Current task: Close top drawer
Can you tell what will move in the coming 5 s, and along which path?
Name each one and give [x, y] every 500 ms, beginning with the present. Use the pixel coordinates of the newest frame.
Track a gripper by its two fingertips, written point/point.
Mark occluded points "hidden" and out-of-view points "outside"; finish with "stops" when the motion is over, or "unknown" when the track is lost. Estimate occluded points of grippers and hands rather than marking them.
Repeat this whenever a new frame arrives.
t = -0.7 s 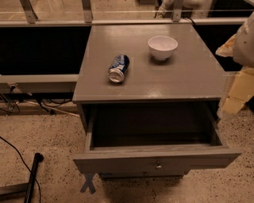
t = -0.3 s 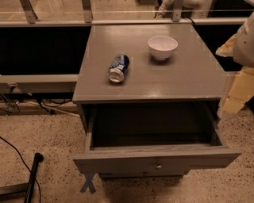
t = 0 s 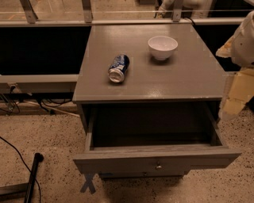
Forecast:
white gripper with yellow fingers: [217, 54]/[221, 118] [206, 89]/[216, 158] [197, 111]/[205, 171] [188, 126]/[192, 170] [179, 141]/[179, 169] [176, 153]/[176, 172] [173, 166]/[173, 176] [171, 174]/[171, 178] [173, 174]/[173, 177] [176, 172]/[176, 175] [177, 167]/[176, 170]

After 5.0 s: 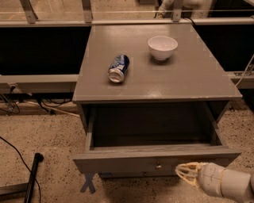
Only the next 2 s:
gray wooden drawer with metal knob: [155, 137] [154, 132] [153, 125] [152, 120] [151, 114]
white gripper with yellow fingers: [177, 167]/[176, 170] [175, 157]/[174, 160] [173, 150]/[172, 152] [169, 143]/[169, 146] [166, 138]/[166, 140]

